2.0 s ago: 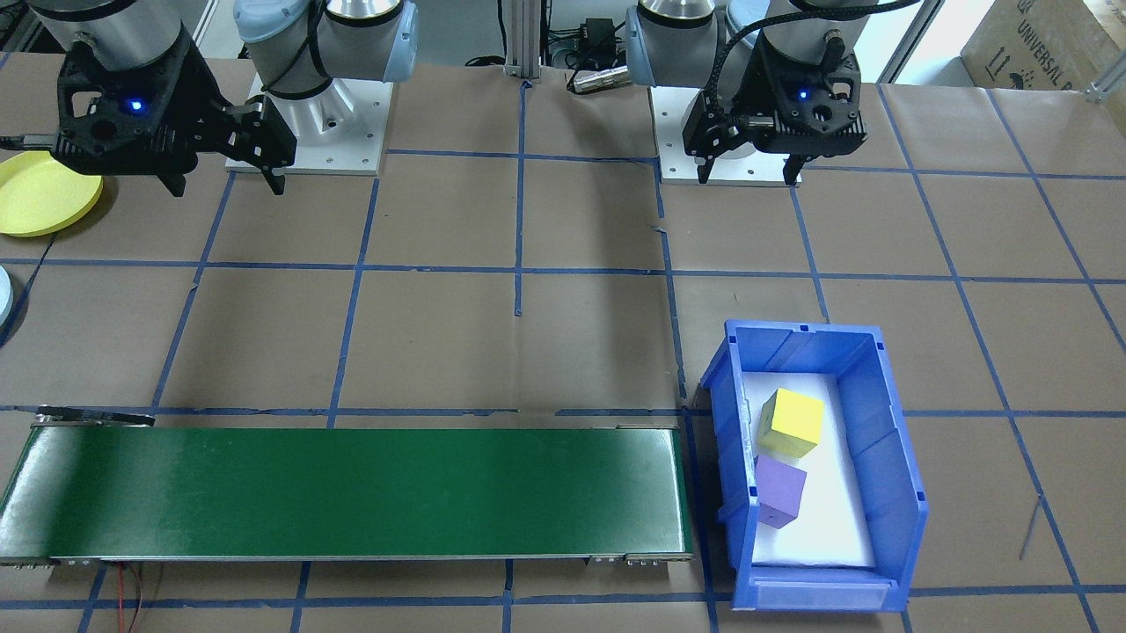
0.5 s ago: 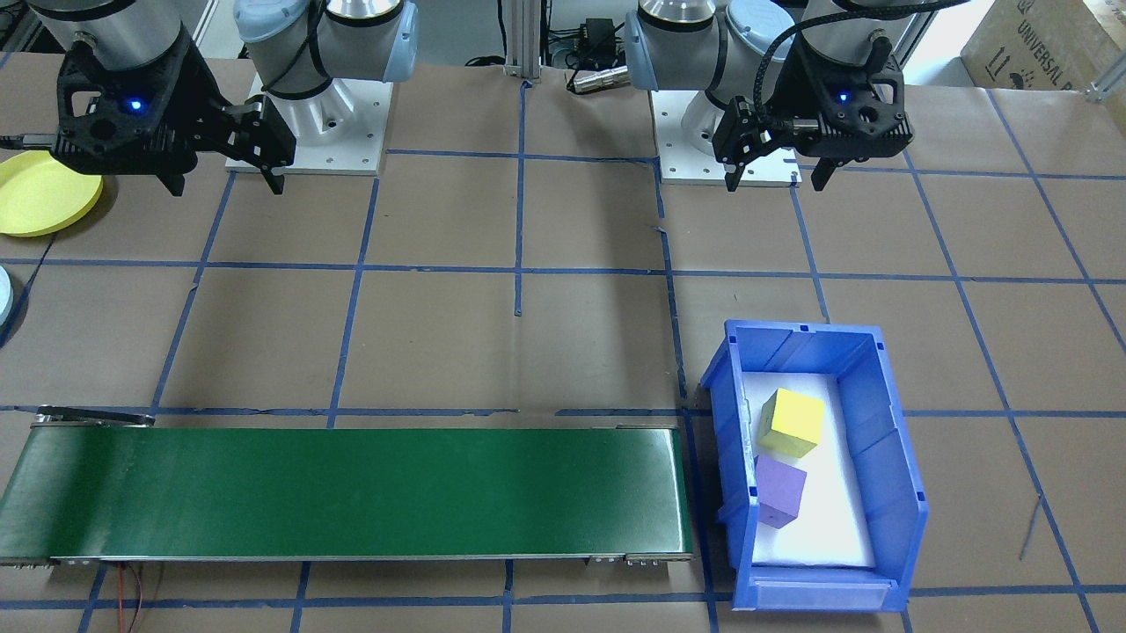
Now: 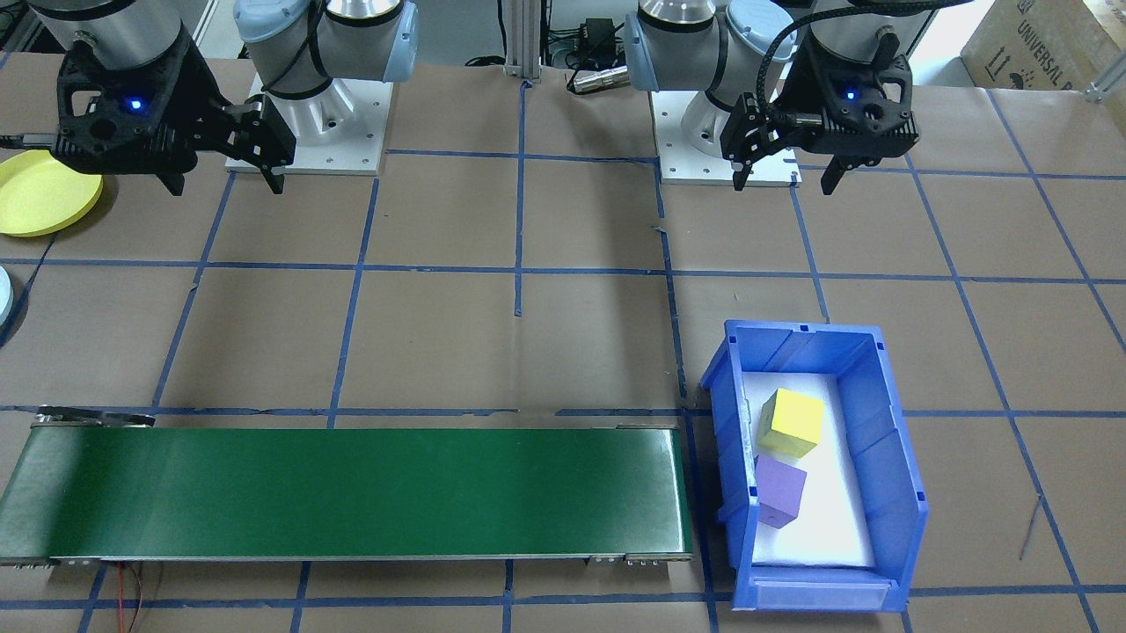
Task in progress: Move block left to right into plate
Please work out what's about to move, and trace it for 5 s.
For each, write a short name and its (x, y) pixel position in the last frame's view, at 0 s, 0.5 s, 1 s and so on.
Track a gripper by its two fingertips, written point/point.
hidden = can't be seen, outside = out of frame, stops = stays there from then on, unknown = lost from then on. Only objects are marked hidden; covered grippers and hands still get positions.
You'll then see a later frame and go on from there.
yellow block: (790, 424) (790, 424) (790, 424) (790, 424) (790, 424) (790, 424) (792, 426) (791, 425) (778, 402) (764, 379) (725, 388)
right gripper: (739, 192)/(827, 193) (739, 228)/(827, 236) (741, 267)/(828, 279) (768, 323)/(846, 338) (788, 373)/(856, 392) (773, 395)/(833, 420) (769, 411)/(824, 434) (765, 420)/(818, 437) (751, 395)/(809, 404) (736, 371)/(800, 370) (699, 378)/(764, 375)

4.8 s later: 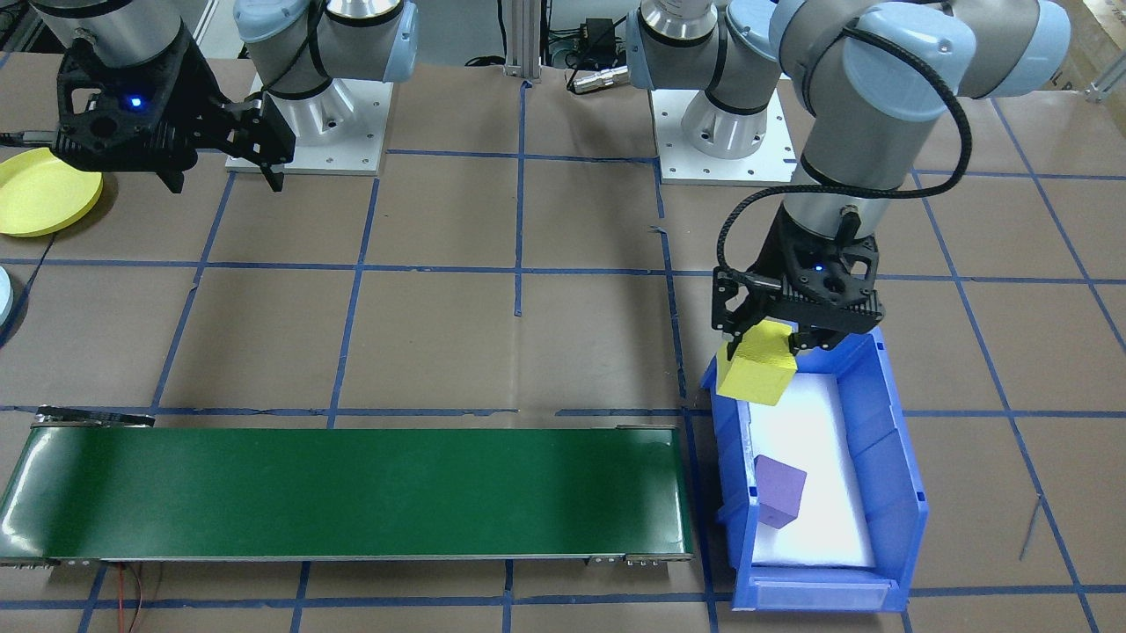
yellow block: (757, 366) (686, 416) (632, 455) (610, 475) (585, 480) (559, 480) (531, 480) (504, 480) (475, 480) (446, 480) (417, 480)
right gripper: (728, 357)/(795, 352) (661, 405)/(723, 404) (618, 441)/(683, 443) (620, 457)/(698, 457) (695, 457)/(784, 457) (764, 454)/(856, 456) (772, 455)/(855, 462) (777, 455)/(853, 468) (775, 454)/(850, 471) stops

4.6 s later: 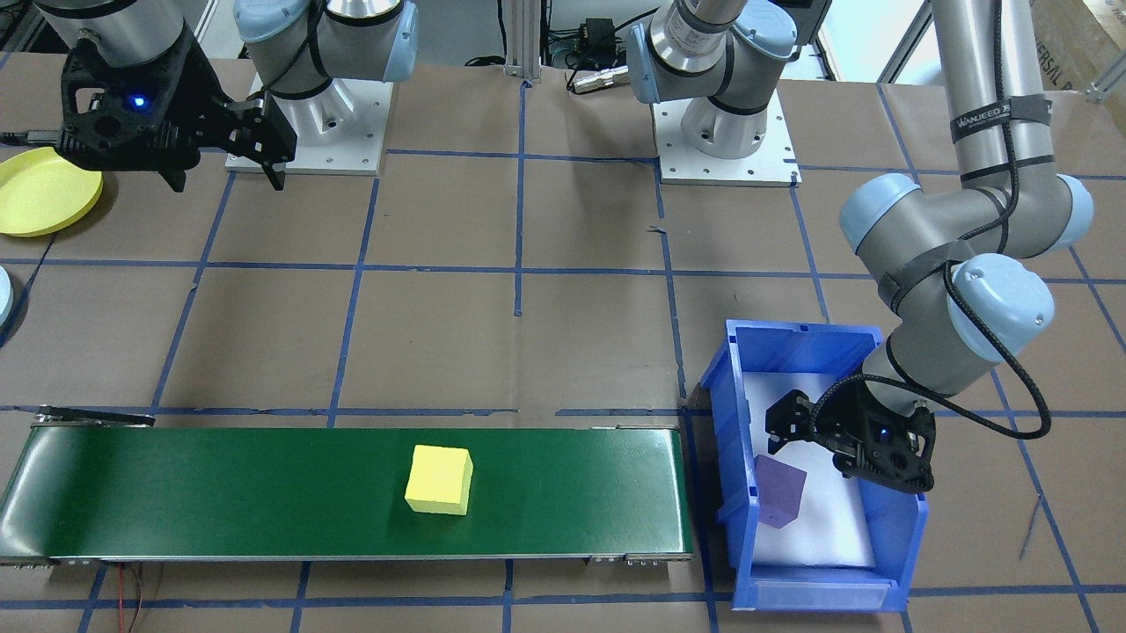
yellow block: (438, 480) (409, 480) (379, 480) (353, 480) (327, 480) (295, 480) (263, 480) (232, 480) (204, 480) (176, 483) (149, 485)
left gripper: (179, 192)/(280, 190) (161, 200)/(260, 200) (142, 207)/(241, 210) (123, 214)/(220, 217) (106, 228)/(201, 232) (98, 287)/(194, 290) (91, 356)/(187, 358) (90, 439)/(186, 443) (102, 454)/(189, 459) (96, 457)/(175, 464) (90, 461)/(161, 469)
right gripper: (772, 452)/(846, 475) (771, 455)/(844, 478) (769, 458)/(842, 482) (770, 464)/(842, 489) (771, 472)/(843, 498) (765, 474)/(833, 501) (760, 476)/(824, 502) (759, 472)/(823, 500) (760, 469)/(828, 496) (759, 469)/(822, 494) (759, 468)/(816, 492)

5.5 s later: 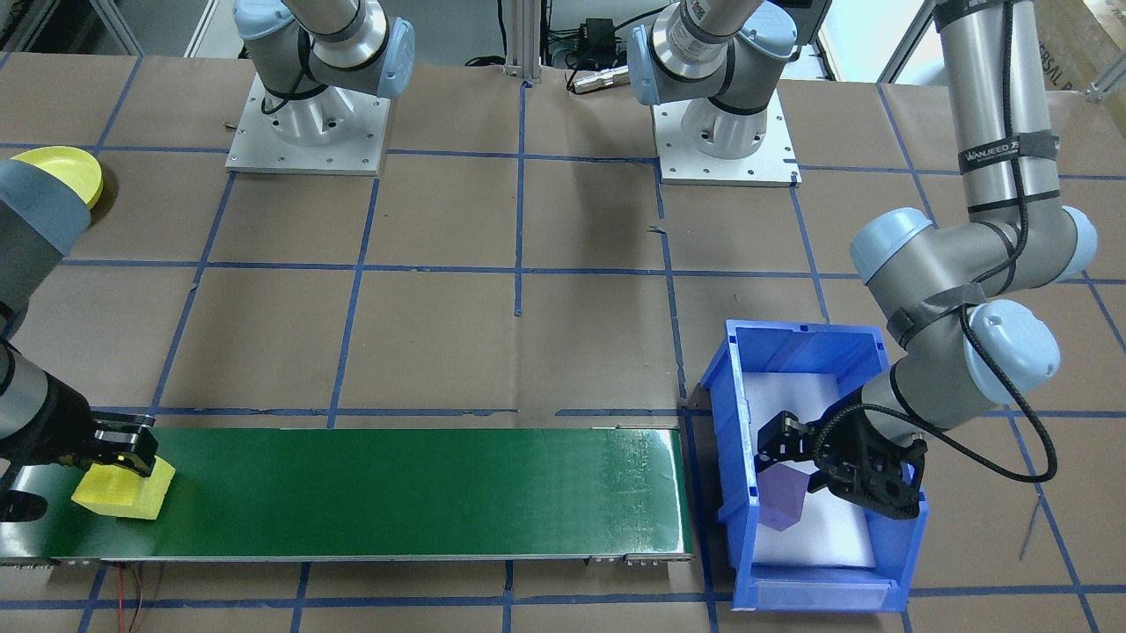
yellow block: (123, 487) hidden hidden hidden hidden (19, 181) (19, 181) (19, 181) (19, 181) hidden hidden
purple block: (781, 494) (789, 479) (797, 463) (787, 451) (730, 449) (672, 448) (629, 446) (598, 444) (567, 442) (538, 441) (511, 441)
left gripper: (84, 464)/(148, 473) outside outside outside outside outside outside outside (139, 368)/(218, 352) (142, 368)/(223, 351) (148, 372)/(230, 354)
right gripper: (758, 468)/(811, 491) (768, 448)/(825, 473) (778, 428)/(839, 455) (770, 415)/(834, 442) (715, 421)/(777, 445) (660, 428)/(720, 449) (647, 390)/(710, 412) (668, 315)/(741, 341) (690, 239)/(772, 270) (713, 201)/(802, 230) (731, 196)/(823, 212)

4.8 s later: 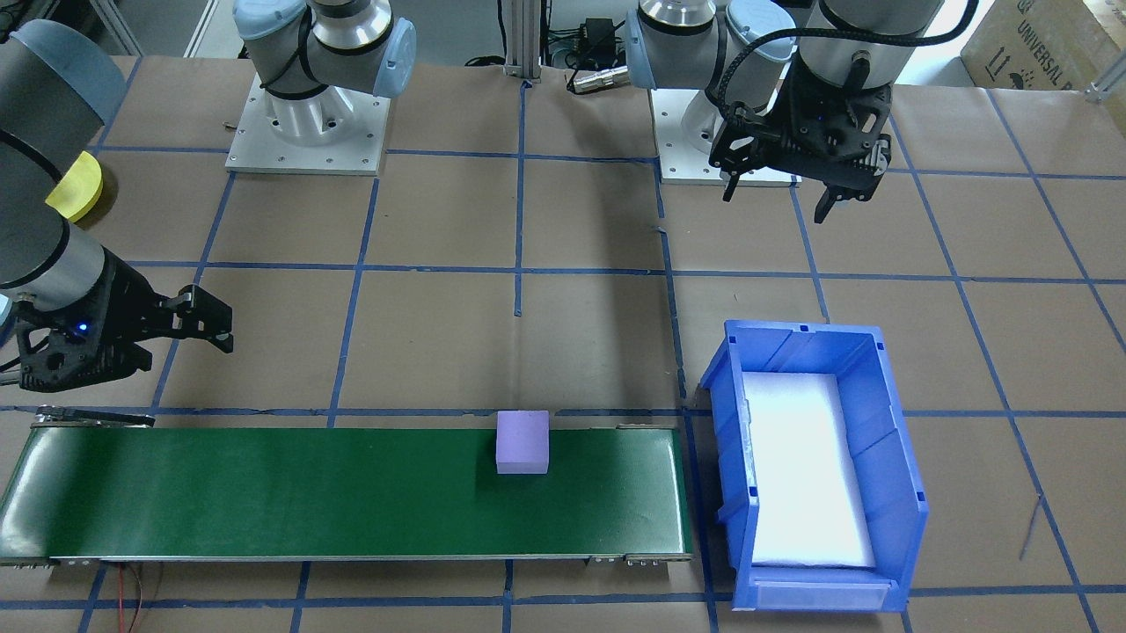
purple block: (523, 441) (495, 441) (467, 442) (439, 443) (410, 443) (382, 443) (354, 443) (324, 443) (294, 443) (267, 444) (244, 446)
left gripper: (146, 368)/(229, 350) (151, 378)/(233, 360) (153, 392)/(233, 376) (153, 407)/(232, 394) (162, 411)/(240, 398) (174, 410)/(250, 396) (182, 414)/(256, 399) (188, 420)/(260, 404) (192, 429)/(264, 412) (195, 435)/(268, 418) (198, 440)/(271, 425)
right gripper: (727, 199)/(818, 222) (736, 194)/(828, 201) (739, 192)/(832, 193) (739, 192)/(831, 192) (737, 194)/(828, 194) stops

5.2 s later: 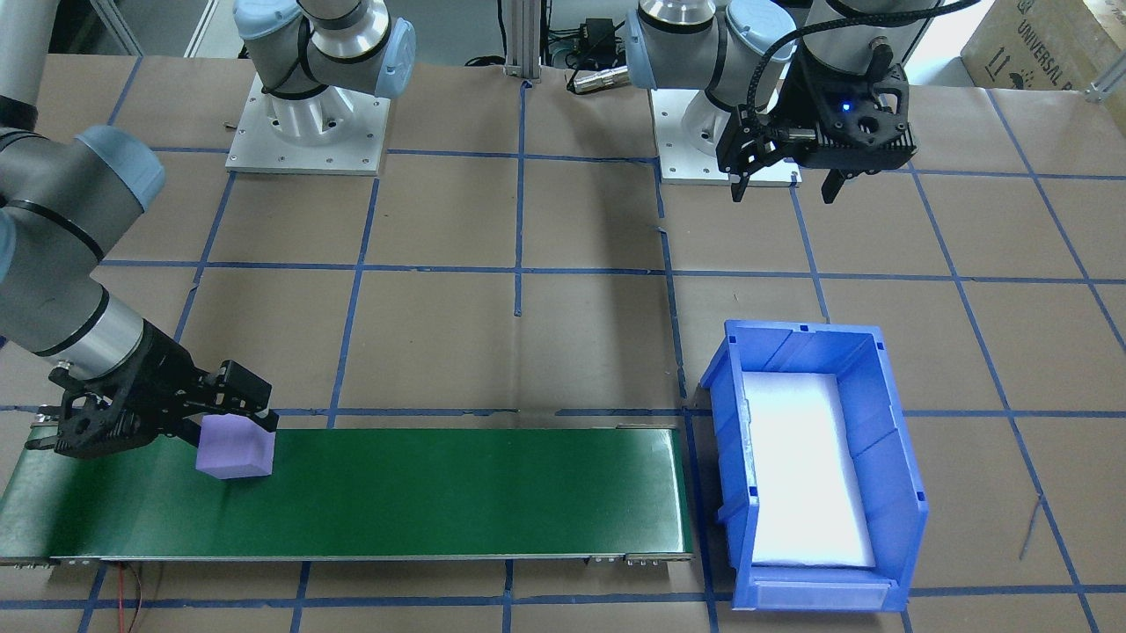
left gripper: (199, 441)/(273, 427) (184, 446)/(258, 434) outside outside outside outside outside outside (3, 179)/(92, 206) (87, 156)/(183, 175) (174, 132)/(280, 142)

